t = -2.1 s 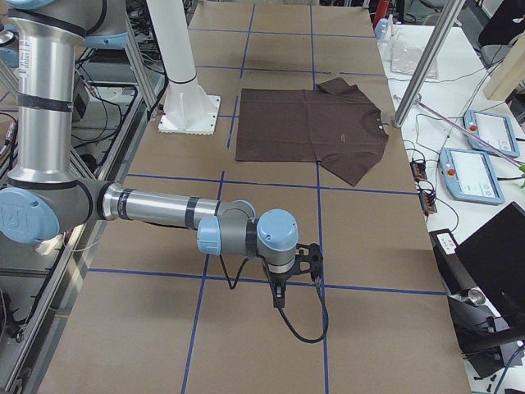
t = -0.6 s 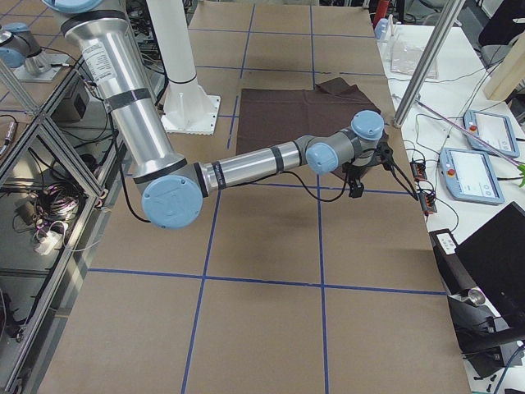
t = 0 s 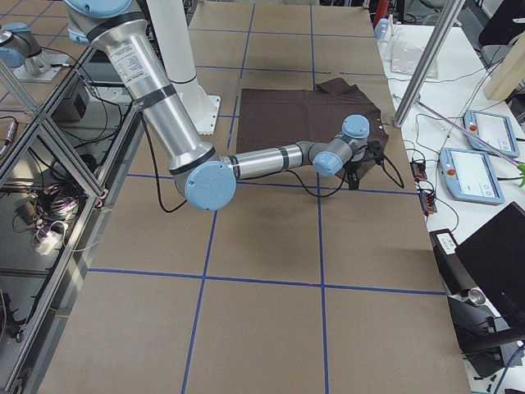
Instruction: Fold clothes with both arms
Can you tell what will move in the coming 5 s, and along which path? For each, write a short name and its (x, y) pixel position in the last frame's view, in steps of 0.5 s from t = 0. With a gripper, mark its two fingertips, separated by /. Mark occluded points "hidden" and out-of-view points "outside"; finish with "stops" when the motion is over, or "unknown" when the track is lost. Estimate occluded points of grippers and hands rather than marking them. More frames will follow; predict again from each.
robot's right gripper: (347, 169)/(352, 188) (345, 166)/(349, 183) (351, 167)/(355, 183) (352, 172)/(355, 188) (352, 176)/(354, 187) stops

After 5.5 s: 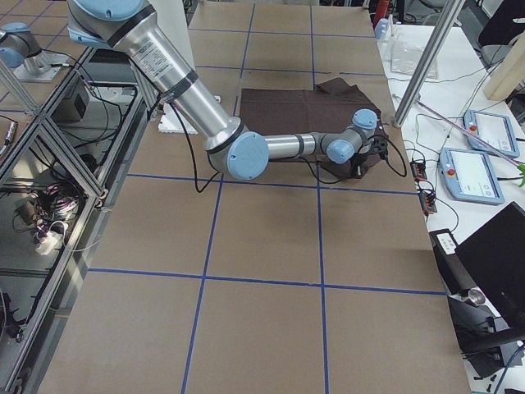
robot's left gripper: outside outside outside outside/(338, 0) (337, 25)/(337, 31) (332, 57)/(334, 64) (332, 71)/(335, 79) (335, 72)/(338, 81) (337, 75)/(339, 82) (339, 77)/(340, 81) (342, 78)/(343, 78)
robot's right gripper: (353, 175)/(354, 175) (356, 144)/(356, 145) (347, 128)/(347, 129) (345, 122)/(347, 131) (341, 117)/(343, 133) (335, 124)/(335, 142) (328, 121)/(328, 140) stops

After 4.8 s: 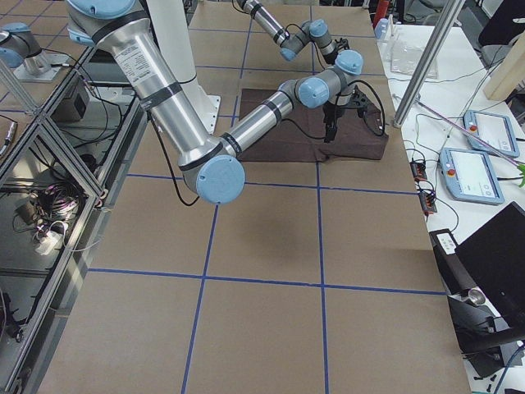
robot's left gripper: (341, 79)/(341, 79) (344, 77)/(344, 77) (338, 88)/(338, 88) (339, 100)/(339, 100) (342, 101)/(343, 101) (343, 102)/(343, 102) (338, 96)/(343, 101) (325, 78)/(328, 84) (316, 58)/(317, 65) (315, 55)/(315, 62) (315, 54)/(315, 61)
robot's right gripper: (325, 123)/(326, 142) (325, 125)/(326, 143) (325, 124)/(325, 142) (324, 122)/(325, 141) (324, 122)/(325, 141) (324, 122)/(325, 141) (320, 128)/(321, 146) (294, 141)/(294, 159) (266, 143)/(263, 161) (248, 146)/(244, 162) (240, 151)/(237, 166)

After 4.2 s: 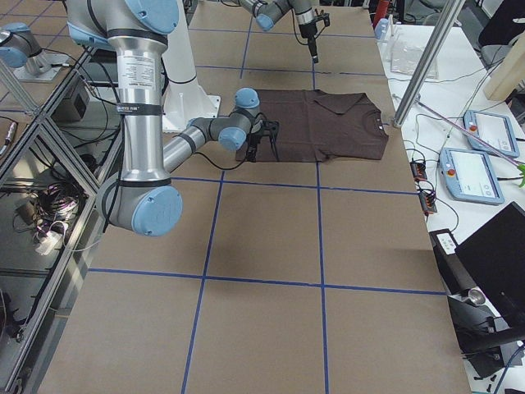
robot's left gripper: (315, 56)/(316, 63) (315, 55)/(315, 62) (315, 54)/(315, 61) (315, 53)/(315, 60) (315, 53)/(315, 60) (304, 55)/(306, 61) (259, 68)/(264, 74) (239, 80)/(246, 87) (240, 83)/(246, 90) stops
robot's right gripper: (258, 144)/(254, 161) (244, 148)/(240, 164) (240, 152)/(236, 166) (238, 155)/(237, 162) (238, 158)/(238, 159) (238, 151)/(238, 152) (239, 144)/(238, 144) (241, 139)/(241, 140) stops

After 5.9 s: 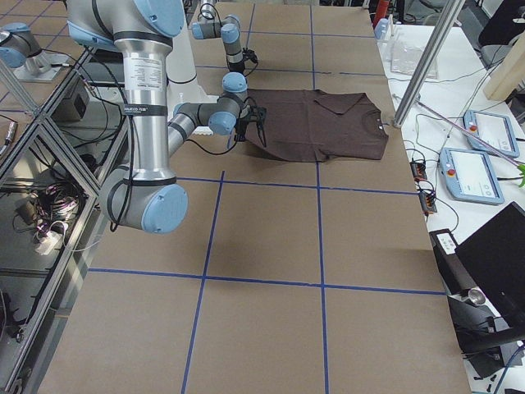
dark brown T-shirt: (313, 125) (305, 124) (299, 123) (301, 123) (303, 123) (307, 123) (314, 122) stops
robot's left gripper: (242, 91)/(243, 91) (243, 85)/(243, 85) (232, 70)/(232, 70) (223, 61)/(223, 61) (249, 58)/(250, 58) (286, 59)/(286, 59) (319, 66)/(320, 66) (330, 76)/(330, 76) (333, 79)/(333, 79) stops
robot's right gripper: (243, 140)/(243, 141) (242, 138)/(242, 139) (226, 129)/(226, 130) (223, 123)/(222, 124) (260, 120)/(260, 121) (303, 127)/(303, 127) (325, 135)/(325, 136) (340, 140)/(340, 141) (345, 148)/(345, 148) stops

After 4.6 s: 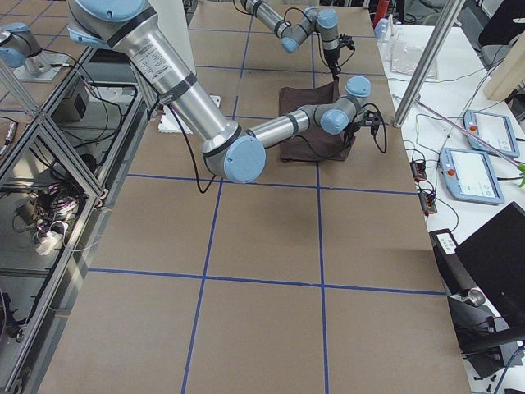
dark brown T-shirt: (316, 123) (316, 124) (316, 125) (316, 126) (316, 126) (316, 126) (316, 126) (309, 129) (300, 134) (286, 138) (267, 142)
robot's left gripper: (334, 79)/(334, 79) (334, 79)/(335, 80) (331, 73)/(338, 81) (329, 67)/(336, 76) (328, 66)/(335, 74) (327, 65)/(334, 73) (327, 64)/(333, 72) (326, 63)/(332, 70) (326, 62)/(332, 70) (323, 61)/(330, 69) (321, 62)/(327, 69)
robot's right gripper: (346, 145)/(346, 146) (345, 145)/(345, 146) (343, 136)/(341, 148) (315, 140)/(312, 157) (293, 142)/(289, 158) (287, 146)/(283, 161) (283, 151)/(280, 164) (282, 158)/(282, 159) (272, 159)/(272, 159) (224, 155)/(224, 156) (192, 140)/(191, 144)

